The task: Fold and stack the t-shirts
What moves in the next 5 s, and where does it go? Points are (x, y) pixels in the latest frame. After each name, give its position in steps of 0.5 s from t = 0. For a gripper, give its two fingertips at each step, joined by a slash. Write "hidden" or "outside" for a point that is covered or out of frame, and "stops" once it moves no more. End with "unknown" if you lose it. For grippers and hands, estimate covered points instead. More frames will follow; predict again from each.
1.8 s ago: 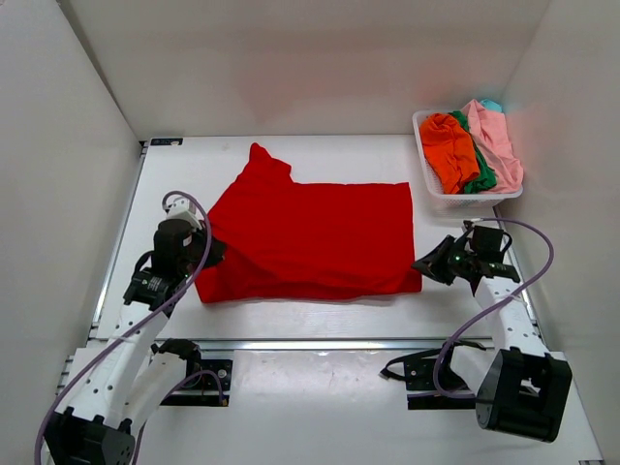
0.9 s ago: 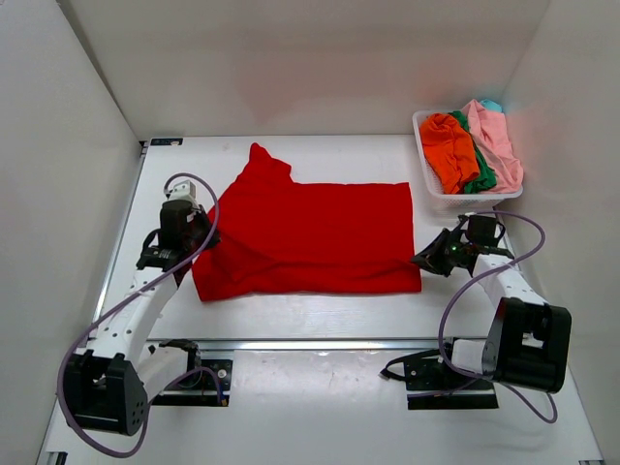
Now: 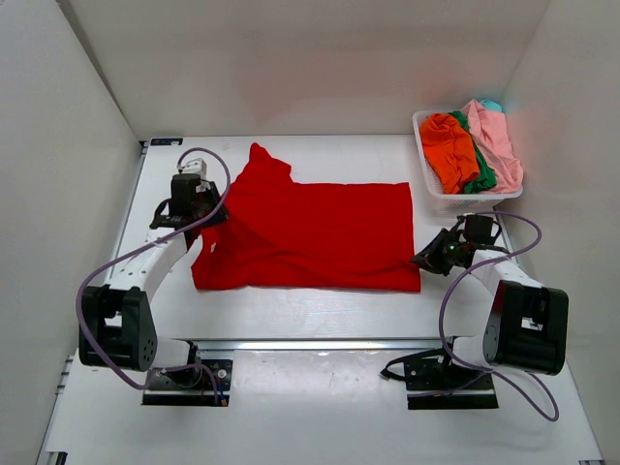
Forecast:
robot's left gripper: (217, 212)/(227, 209) (220, 244)/(233, 240) (229, 269)/(243, 264) (220, 233)/(238, 227) (222, 236)/(233, 232) (216, 223)/(216, 223) (207, 232)/(210, 231) (213, 234)/(226, 229) (219, 230)/(230, 225) (221, 227)/(221, 227) (205, 215)/(213, 211)
robot's right gripper: (411, 260)/(412, 260) (401, 245)/(417, 251) (394, 251)/(408, 254) (397, 255)/(412, 258) (395, 257)/(409, 260) (401, 256)/(405, 256) (399, 254)/(406, 255) (399, 249)/(405, 251) (397, 249)/(404, 251) (397, 249)/(403, 251) (396, 240)/(403, 242)

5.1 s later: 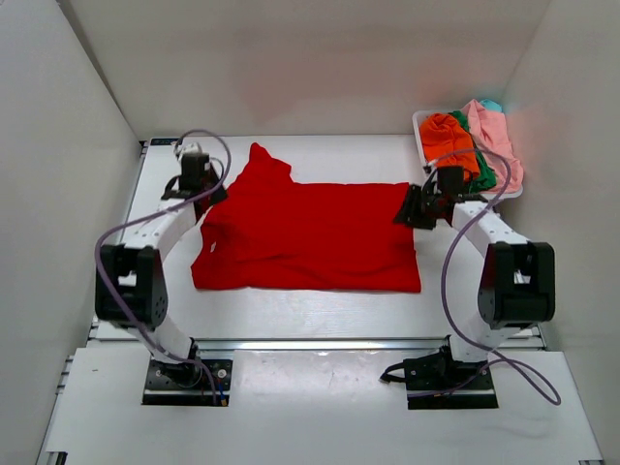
red t-shirt: (306, 231) (306, 231) (304, 244) (303, 248) (303, 248) (303, 248) (303, 248) (303, 248) (304, 249) (305, 252) (306, 258)
robot's left gripper: (211, 196)/(223, 190) (236, 196)/(244, 192) (240, 231)/(249, 226) (230, 220)/(243, 214) (228, 180)/(244, 173) (240, 187)/(242, 187) (241, 192)/(241, 192) (237, 195)/(237, 195) (231, 185)/(231, 185) (220, 183)/(220, 183) (212, 211)/(212, 211)
robot's right gripper: (395, 220)/(404, 223) (371, 201)/(380, 203) (362, 223)/(371, 225) (368, 220)/(378, 222) (377, 201)/(390, 204) (386, 208)/(401, 212) (393, 196)/(410, 199) (396, 198)/(396, 198) (391, 193)/(391, 193) (399, 180)/(399, 180) (400, 208)/(400, 208)

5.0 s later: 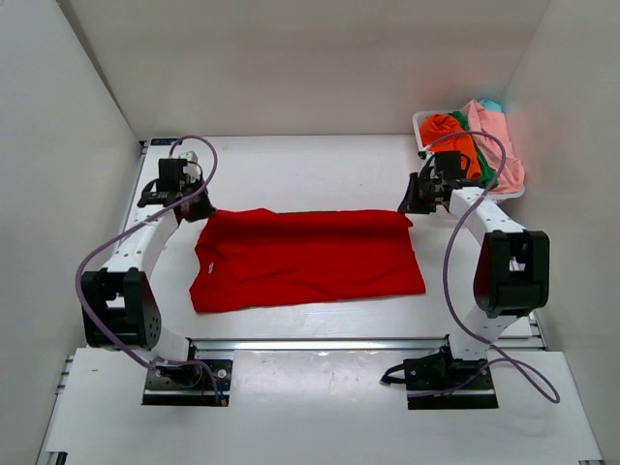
red t-shirt: (306, 259) (307, 265) (307, 267) (307, 268) (307, 268) (309, 264) (315, 245) (299, 240) stops
robot's left gripper: (212, 211)/(212, 211) (220, 250)/(220, 250) (219, 253)/(219, 253) (218, 260)/(218, 260) (211, 265)/(225, 262) (243, 275)/(253, 272) (281, 190)/(290, 188) (284, 178)/(293, 176) (272, 168)/(284, 164) (249, 314)/(264, 313) (253, 313)/(268, 311)
robot's right gripper: (400, 208)/(400, 208) (401, 236)/(401, 236) (402, 232)/(402, 232) (399, 241)/(399, 241) (405, 239)/(419, 240) (382, 246)/(393, 247) (354, 284)/(363, 286) (309, 311)/(316, 311) (303, 280)/(314, 274) (337, 304)/(345, 302) (319, 305)/(329, 303)

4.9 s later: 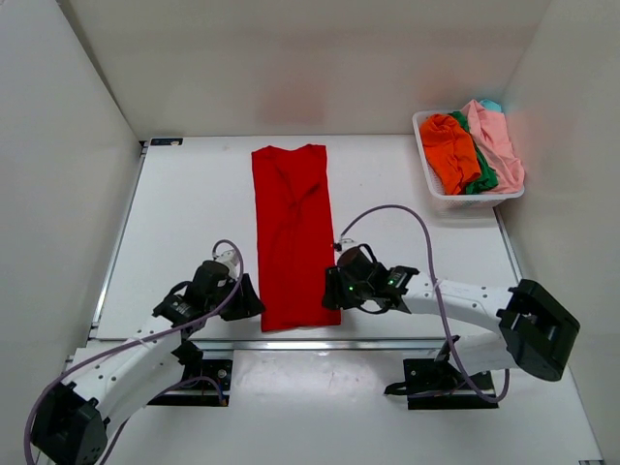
red t-shirt: (295, 239) (295, 239) (295, 240) (294, 241) (294, 243) (294, 245) (294, 246) (293, 231) (293, 217) (292, 212) (292, 211)
robot's left gripper: (252, 310)/(267, 308) (265, 316)/(272, 315) (264, 316)/(264, 316) (263, 317)/(263, 317) (263, 318)/(263, 318) (256, 323)/(264, 322) (262, 330)/(262, 330) (263, 279)/(263, 279) (256, 237)/(256, 237) (254, 219)/(257, 217) (245, 222)/(257, 213)
robot's right gripper: (324, 304)/(333, 302) (318, 311)/(320, 310) (330, 309)/(330, 309) (334, 314)/(341, 312) (333, 328)/(333, 328) (332, 332)/(332, 332) (333, 334)/(333, 334) (329, 289)/(329, 289) (330, 240)/(330, 240) (330, 218)/(332, 218) (336, 217)/(340, 218)

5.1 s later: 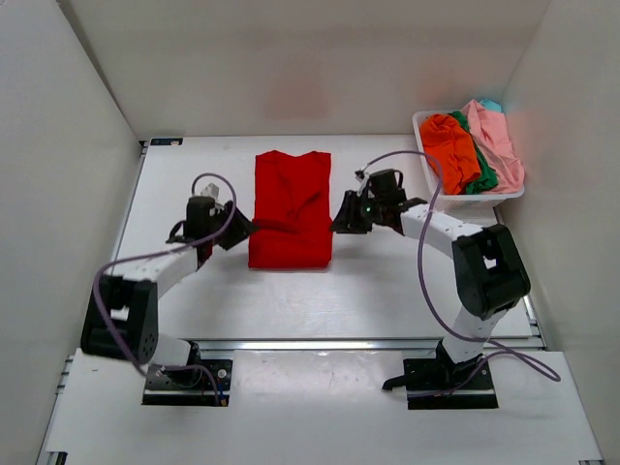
red t-shirt: (292, 211) (292, 211) (292, 216) (290, 246) (289, 228) (288, 211) (288, 207) (287, 207) (267, 209) (228, 200) (205, 186)
robot's left gripper: (246, 235)/(259, 226) (243, 258)/(258, 249) (261, 261)/(261, 261) (257, 300)/(257, 300) (251, 246)/(251, 246) (237, 181)/(248, 168) (240, 210)/(258, 196) (256, 206)/(256, 205) (233, 207)/(233, 207) (197, 193)/(197, 193) (160, 174)/(160, 174)
robot's right gripper: (330, 229)/(335, 230) (323, 262)/(330, 263) (328, 264)/(328, 264) (329, 301)/(329, 301) (326, 230)/(326, 230) (332, 161)/(340, 163) (334, 193)/(344, 194) (355, 191)/(365, 192) (373, 193)/(381, 194) (379, 209)/(386, 210) (376, 219)/(383, 219)

